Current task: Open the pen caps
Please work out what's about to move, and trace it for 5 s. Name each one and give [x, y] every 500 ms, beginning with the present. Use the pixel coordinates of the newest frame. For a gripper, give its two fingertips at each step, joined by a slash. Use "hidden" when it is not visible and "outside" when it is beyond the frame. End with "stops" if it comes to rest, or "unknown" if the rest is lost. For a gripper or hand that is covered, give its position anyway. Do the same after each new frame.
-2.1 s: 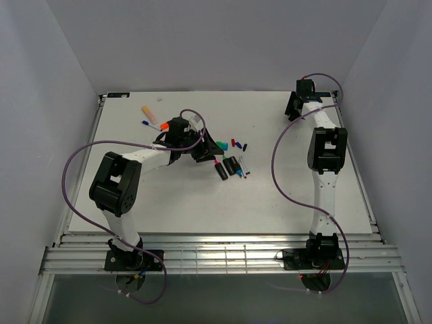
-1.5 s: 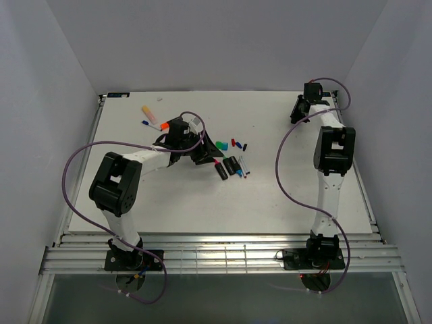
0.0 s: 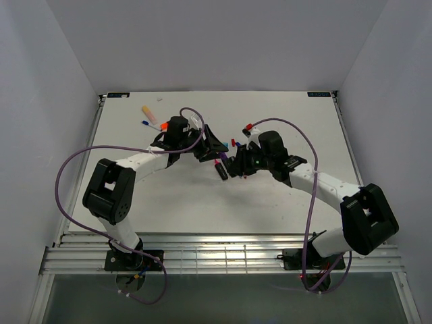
black highlighter with purple tip: [229, 167] [229, 167] [228, 168] [227, 169] [225, 169] hidden hidden hidden [212, 171] stops
purple highlighter cap: [223, 157] hidden hidden hidden hidden hidden hidden hidden hidden [203, 152] [203, 152]
robot's left gripper: [220, 156]/[228, 150] [224, 154]/[226, 153] [223, 158]/[225, 156] [223, 159]/[225, 157] [222, 156]/[224, 155] [219, 158]/[222, 156] [199, 158]/[202, 156] [199, 154]/[202, 153] [201, 153]/[206, 149] [199, 152]/[207, 146] [184, 142]/[193, 135]
robot's right gripper: [228, 170]/[232, 169] [226, 170]/[230, 169] [225, 169]/[228, 168] [220, 172]/[228, 170] [219, 171]/[222, 170] [223, 173]/[228, 170] [210, 180]/[214, 177] [210, 179]/[214, 176] [211, 176]/[216, 174] [210, 175]/[218, 171] [208, 170]/[217, 165]

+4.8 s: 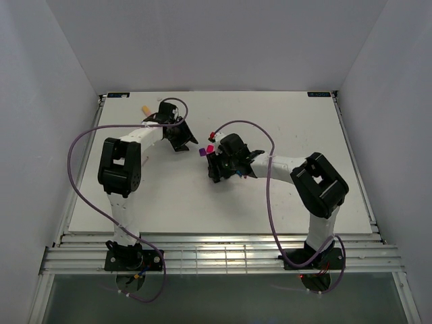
robot's left gripper: [189, 149]/[198, 143] [177, 121]/[184, 115] [182, 108]/[182, 108] [179, 110]/[179, 110] [179, 115]/[179, 115] [180, 125]/[180, 125] [184, 136]/[184, 136] [173, 145]/[181, 140] [174, 136]/[182, 131] [170, 134]/[179, 129] [169, 131]/[175, 129]
robot's right gripper: [209, 175]/[217, 171] [210, 172]/[220, 166] [214, 177]/[224, 171] [217, 178]/[226, 172] stops

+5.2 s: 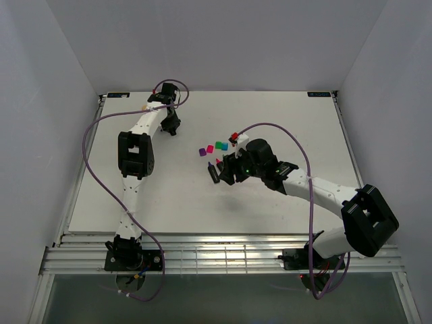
black highlighter with orange tip: [171, 128] [175, 134] [185, 146] [192, 155] [198, 162] [202, 168] [204, 169] [206, 170] [208, 170] [206, 169] [201, 172]
orange highlighter cap: hidden hidden [186, 137] [191, 144] [198, 152] [202, 157] hidden hidden hidden hidden hidden
robot's left gripper: [169, 131]/[174, 129] [174, 137]/[179, 136] [184, 145]/[189, 143] [195, 169]/[200, 168] [198, 169]/[203, 168] [200, 173]/[205, 172] [200, 171]/[205, 171] [203, 174]/[210, 173] [213, 175]/[216, 175] [213, 177]/[215, 177] [207, 174]/[210, 173]
robot's right gripper: [220, 176]/[229, 170] [220, 176]/[229, 170] [219, 166]/[229, 162] [206, 158]/[214, 158] [203, 158]/[210, 159] [199, 153]/[205, 155] [195, 158]/[197, 158] [199, 161]/[201, 161] [200, 158]/[200, 158] [199, 159]/[200, 159] [195, 157]/[197, 157]

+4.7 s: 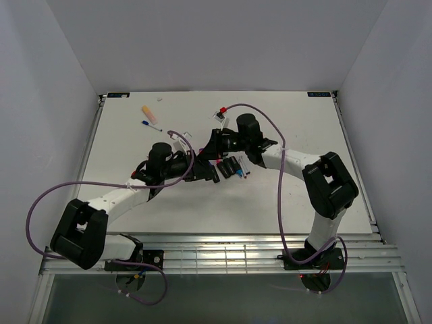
black highlighter with orange tip: [205, 169] [198, 173] [190, 181] [192, 185] [194, 188] [199, 183] [203, 180] [209, 179] stops
robot's left gripper: [211, 174]/[214, 174] [201, 180]/[204, 179] [193, 186]/[197, 185] [196, 192]/[199, 191] [199, 194]/[202, 193] [204, 190]/[206, 188] [207, 186]/[210, 185] [206, 185]/[213, 182] [177, 136]/[186, 131] [159, 124]/[168, 119] [151, 125]/[160, 121]
robot's right gripper: [197, 157]/[198, 156] [191, 156]/[193, 155] [186, 154]/[188, 153] [189, 156]/[192, 155] [191, 157]/[196, 155] [190, 151]/[197, 149] [226, 129]/[236, 128] [238, 150]/[248, 149] [240, 156]/[249, 154] [240, 161]/[249, 159] [239, 160]/[249, 158]

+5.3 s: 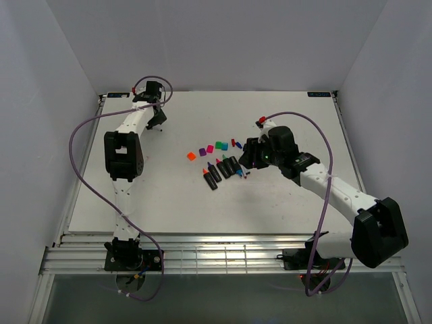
thin white pen with blue tip: [153, 126] [153, 126] [152, 127] [148, 135] [159, 148] [187, 156] [194, 166] [196, 169] [198, 170] stops
small blue pen cap: hidden hidden hidden hidden hidden [187, 145] [196, 154] [197, 157] [198, 158] stops
robot's left gripper: [151, 128]/[159, 124] [152, 130]/[160, 127] [152, 130]/[155, 129] [148, 137]/[149, 137] [156, 146]/[157, 146] [187, 167]/[188, 166] [195, 172]/[196, 172] [195, 172]/[196, 172] [195, 173]/[196, 173] [197, 177]/[204, 176] [203, 176]/[204, 176]
robot's right gripper: [239, 160]/[249, 159] [240, 160]/[249, 159] [240, 159]/[249, 158] [240, 161]/[249, 159] [235, 163]/[244, 162] [215, 158]/[223, 158] [196, 149]/[204, 150] [190, 155]/[197, 156] [190, 156]/[191, 156] [196, 160]/[197, 160] [193, 159]/[194, 159]

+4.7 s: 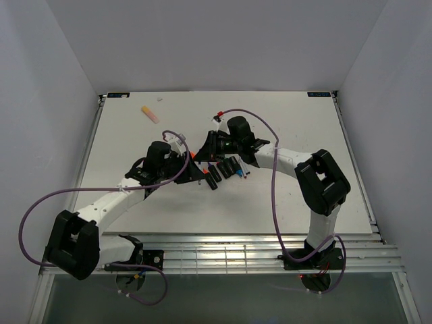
thin white pen with blue tip: [200, 172] [199, 173] [197, 169] [191, 171] [196, 187] [183, 190] [182, 191] [189, 193] [196, 190] [203, 186] [207, 185]
small blue pen cap: [200, 161] [199, 162] [196, 158] [188, 160] [186, 150] [186, 157] [188, 160] [190, 161] stops
robot's left gripper: [199, 177]/[206, 176] [203, 177]/[204, 177] [201, 175]/[202, 175] [195, 175]/[196, 174] [200, 190]/[201, 190] [185, 194]/[186, 193] [185, 195]/[186, 195] [194, 196]/[195, 195] [202, 193]/[203, 192] [202, 190]/[206, 188] [198, 190]/[204, 187]
robot's right gripper: [194, 159]/[195, 159] [193, 159]/[194, 160] [192, 157]/[194, 157] [185, 157]/[187, 157] [179, 150]/[180, 150] [176, 148]/[177, 148] [183, 156]/[185, 155] [186, 164]/[188, 164] [189, 160]/[191, 159] stops

